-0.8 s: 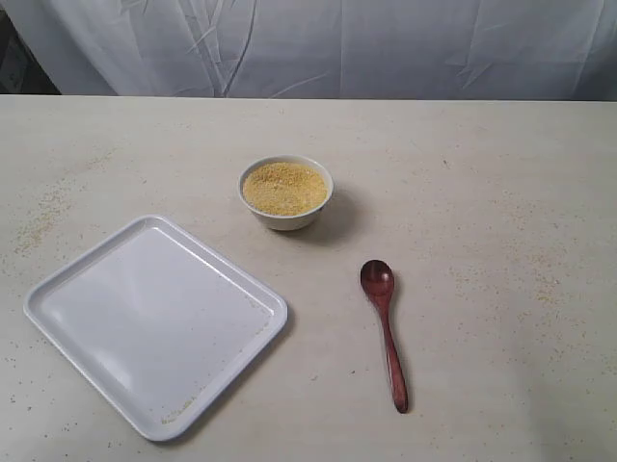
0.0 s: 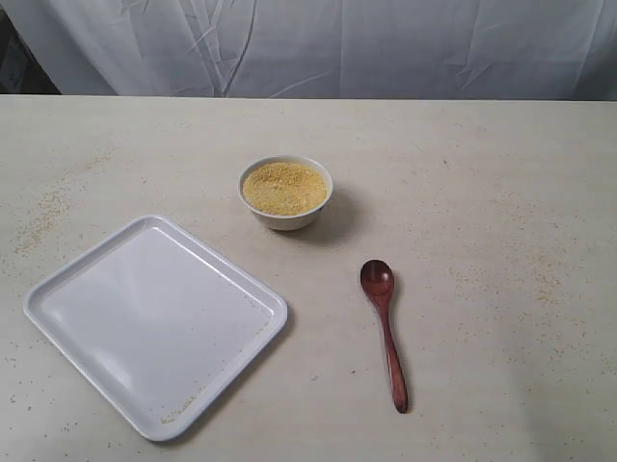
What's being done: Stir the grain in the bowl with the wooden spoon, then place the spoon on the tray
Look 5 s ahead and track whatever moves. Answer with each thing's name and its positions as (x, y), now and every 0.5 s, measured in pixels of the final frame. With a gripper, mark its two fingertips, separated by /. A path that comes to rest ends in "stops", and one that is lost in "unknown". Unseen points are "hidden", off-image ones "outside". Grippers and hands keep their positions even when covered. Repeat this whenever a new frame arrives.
dark red wooden spoon: (386, 325) (386, 325) (386, 325) (400, 324) (369, 116) (323, 180) hidden hidden hidden hidden hidden
robot's right gripper: outside (587, 201)/(587, 201) (356, 344)/(409, 316) (406, 344)/(415, 337) (377, 141)/(386, 132) (347, 187)/(350, 177) (346, 190)/(346, 179) (364, 187)/(364, 177) (333, 203)/(332, 192) (332, 152)/(330, 141) (351, 193)/(350, 183)

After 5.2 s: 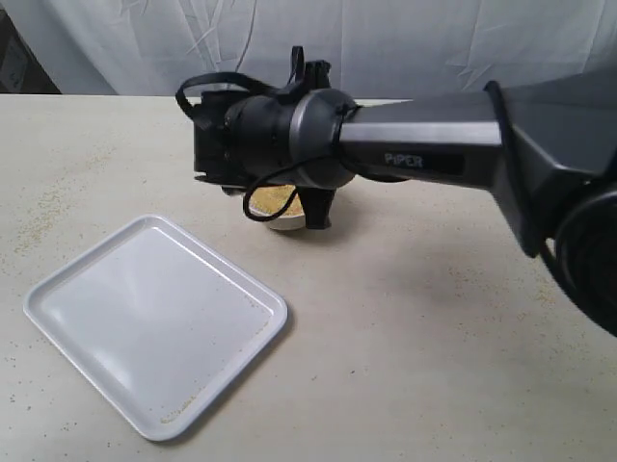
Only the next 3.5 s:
dark red wooden spoon: hidden hidden (176, 221) (179, 281) (179, 296) stops
robot's right gripper: (346, 162)/(346, 151) (351, 166)/(351, 155) (219, 210)/(228, 201) (175, 321)/(194, 308) (136, 206)/(144, 199) (429, 389)/(437, 378) outside outside

